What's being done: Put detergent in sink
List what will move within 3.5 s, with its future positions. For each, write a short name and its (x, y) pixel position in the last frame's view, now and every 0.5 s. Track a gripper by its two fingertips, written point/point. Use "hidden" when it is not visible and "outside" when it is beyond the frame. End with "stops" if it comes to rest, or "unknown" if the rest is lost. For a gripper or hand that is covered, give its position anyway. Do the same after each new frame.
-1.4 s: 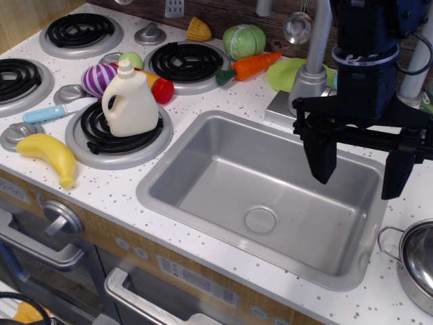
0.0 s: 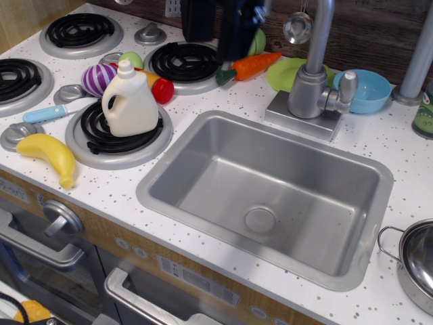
cream detergent bottle: (130, 104) (130, 104) (130, 104) (130, 104) (132, 110) (177, 138) (223, 166) (243, 186)
black robot gripper: (200, 41)/(228, 60) (157, 47)/(179, 65) (127, 54)/(139, 73) (127, 78)/(137, 95) (130, 89)/(136, 98) (172, 116)/(183, 128) (214, 144)/(229, 157) (232, 164)/(248, 179)

